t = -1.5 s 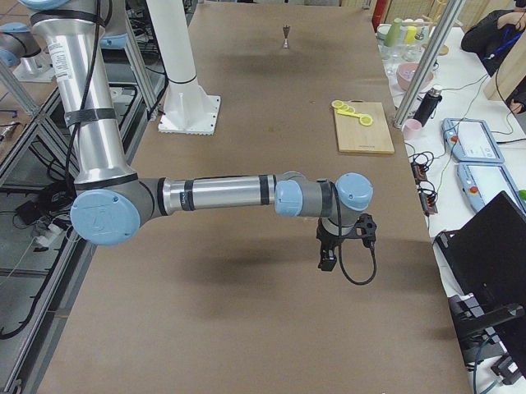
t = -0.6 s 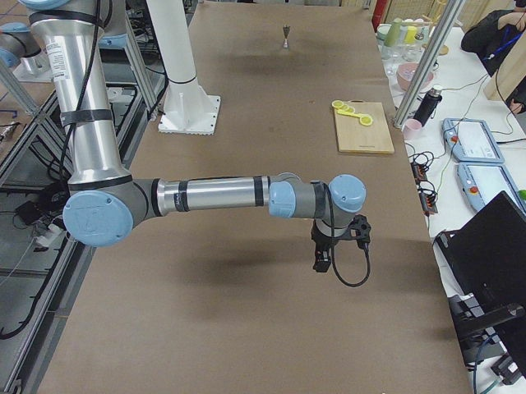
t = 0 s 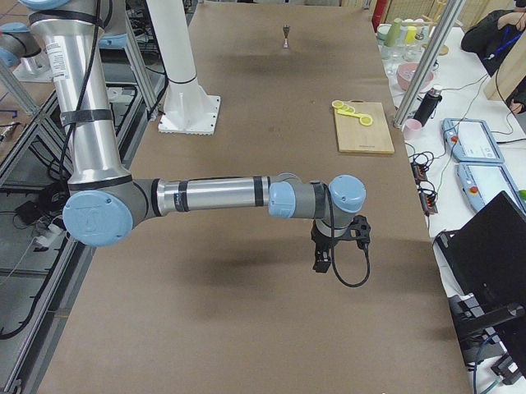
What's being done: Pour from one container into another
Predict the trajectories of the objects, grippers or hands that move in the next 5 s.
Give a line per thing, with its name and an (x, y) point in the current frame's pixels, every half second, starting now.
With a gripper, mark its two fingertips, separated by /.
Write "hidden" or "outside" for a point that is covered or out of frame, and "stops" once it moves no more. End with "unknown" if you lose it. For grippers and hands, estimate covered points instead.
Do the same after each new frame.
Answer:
robot's right gripper: (315, 240)/(317, 268) (315, 241)/(317, 268) (315, 241)/(317, 268) (315, 241)/(317, 268) (315, 240)/(317, 268) (314, 240)/(316, 267) (313, 242)/(314, 269) (313, 241)/(316, 269) (318, 231)/(321, 258) (323, 218)/(328, 245) (322, 208)/(330, 233)

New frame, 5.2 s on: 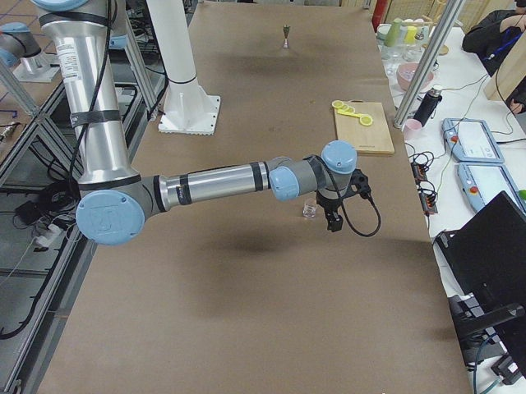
robot's left gripper: outside/(291, 3) outside/(291, 3) outside/(292, 3) outside/(292, 3) outside/(296, 1) outside outside outside outside (322, 5)/(317, 12) (311, 17)/(306, 24)
robot's right gripper: (320, 204)/(331, 227) (310, 199)/(317, 223) (299, 205)/(309, 228) (288, 214)/(306, 231) (285, 216)/(308, 226) (288, 218)/(311, 225) (292, 219)/(316, 225) (301, 215)/(325, 220) (303, 210)/(326, 215) (302, 208)/(325, 212) (303, 206)/(325, 209)

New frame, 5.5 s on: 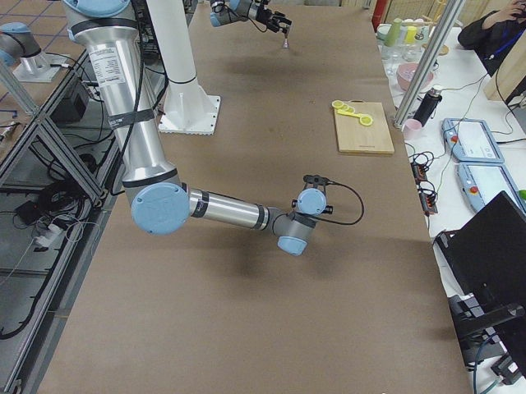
robot's left gripper: (291, 25)/(287, 33) (279, 23)/(275, 32) (272, 26)/(269, 33) (272, 28)/(269, 35) (271, 30)/(268, 38) (272, 32)/(269, 39) (277, 29)/(275, 37) (281, 31)/(280, 38) (284, 32)/(284, 39) stops
robot's right gripper: (303, 207)/(324, 210) (303, 208)/(321, 211) (304, 208)/(321, 211) (307, 209)/(319, 211) (313, 208)/(326, 211) (323, 199)/(336, 201) (333, 179)/(345, 181) (334, 159)/(348, 161) (333, 152)/(346, 154) stops

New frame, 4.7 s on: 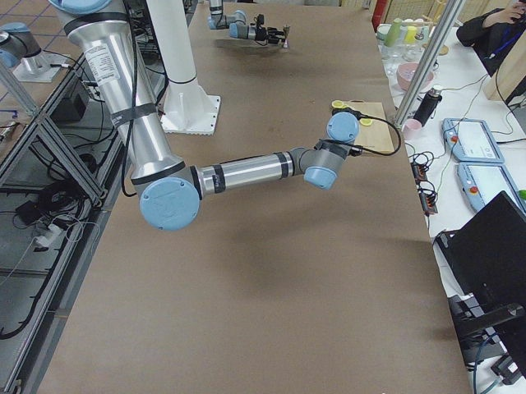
small clear glass cup: hidden hidden hidden hidden hidden hidden hidden (326, 118) (323, 113) (319, 108) (315, 104)
robot's left gripper: (285, 35)/(286, 42) (286, 35)/(287, 40) (287, 36)/(288, 40) (287, 36)/(288, 40) (288, 37)/(288, 39) (288, 35)/(288, 37) (288, 35)/(288, 36) (287, 37)/(287, 38) (288, 46)/(288, 48) (297, 52)/(297, 54) (313, 59)/(313, 62)
robot's right gripper: (333, 151)/(346, 153) (334, 150)/(347, 152) (335, 149)/(348, 151) (333, 150)/(347, 152) (334, 148)/(347, 150) (335, 143)/(348, 145) (330, 130)/(343, 131) (322, 117)/(335, 117) (318, 112)/(331, 112) (313, 106)/(326, 106) (310, 105)/(323, 104)

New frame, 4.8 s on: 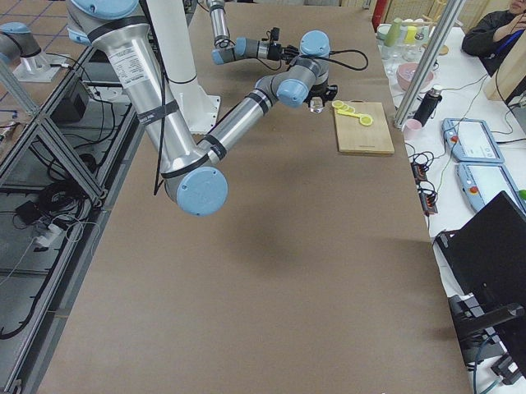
small clear glass cup: (316, 104) (312, 103) (312, 99) (314, 95) (316, 90) (322, 85) (327, 81) stops
metal jigger: hidden (325, 67) (325, 72) (324, 81) (323, 88) (321, 89) stops
robot's left gripper: (307, 56)/(307, 59) (325, 63)/(325, 66) (330, 70)/(330, 73) (327, 83)/(327, 85) (328, 86)/(327, 89) (325, 88)/(325, 91) stops
robot's right gripper: (311, 106)/(323, 105) (307, 103)/(320, 103) (303, 108)/(316, 107) (306, 102)/(319, 102) (310, 90)/(322, 90) (317, 86)/(329, 86) (325, 85)/(337, 85) (322, 83)/(333, 83) stops

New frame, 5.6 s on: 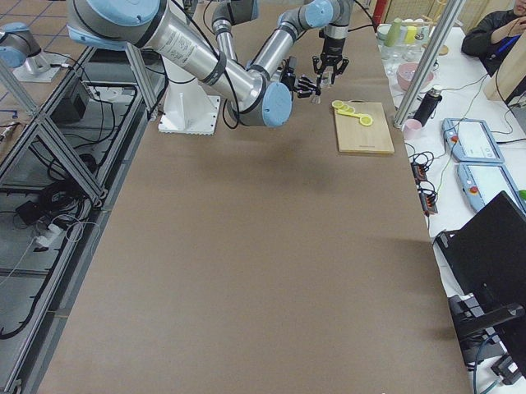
small clear glass cup: (326, 79) (324, 80) (326, 80) (327, 79) (327, 79) (326, 79) (324, 78) (324, 78) (330, 75) (336, 73) (339, 71)
robot's right gripper: (320, 84)/(331, 84) (318, 85)/(329, 86) (319, 83)/(329, 84) (321, 83)/(332, 84) (321, 83)/(332, 84) (320, 81)/(331, 82) (318, 81)/(328, 83) (317, 80)/(327, 82) (320, 79)/(331, 81) (328, 75)/(339, 77) (336, 76)/(348, 77)

